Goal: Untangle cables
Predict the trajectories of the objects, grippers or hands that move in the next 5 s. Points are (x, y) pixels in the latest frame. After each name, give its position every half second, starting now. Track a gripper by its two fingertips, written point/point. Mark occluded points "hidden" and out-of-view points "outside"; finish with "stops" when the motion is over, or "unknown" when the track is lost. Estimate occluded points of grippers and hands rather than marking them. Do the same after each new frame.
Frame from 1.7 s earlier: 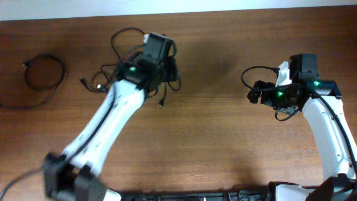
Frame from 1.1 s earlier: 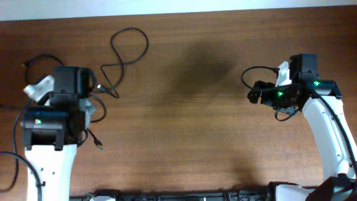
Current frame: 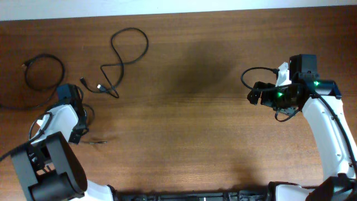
robot's left gripper: (68, 139)/(71, 131) (69, 135)/(78, 109) (82, 93)/(105, 81) (86, 93)/(121, 91) (78, 124)/(112, 118) (57, 159)/(92, 145) (51, 177)/(86, 160) (51, 179)/(87, 164) (47, 173)/(85, 158) (74, 128)/(107, 123) (87, 121)/(116, 116)

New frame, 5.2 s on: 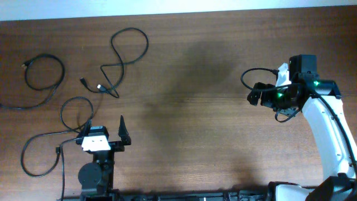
robot's right gripper: (248, 98)/(273, 106) (248, 98)/(273, 106) (248, 98)/(273, 106) (248, 98)/(273, 106) (248, 98)/(273, 106) (251, 100)/(277, 108) (248, 103)/(273, 110) (252, 107)/(278, 109) (257, 108)/(287, 104) (251, 113)/(280, 109) (253, 113)/(283, 109)

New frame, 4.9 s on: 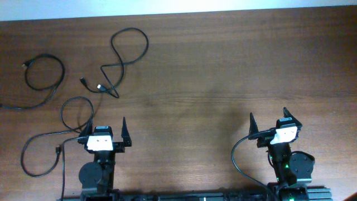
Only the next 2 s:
robot's right gripper: (252, 114)/(282, 109) (257, 112)/(287, 110) (261, 111)/(291, 111) stops

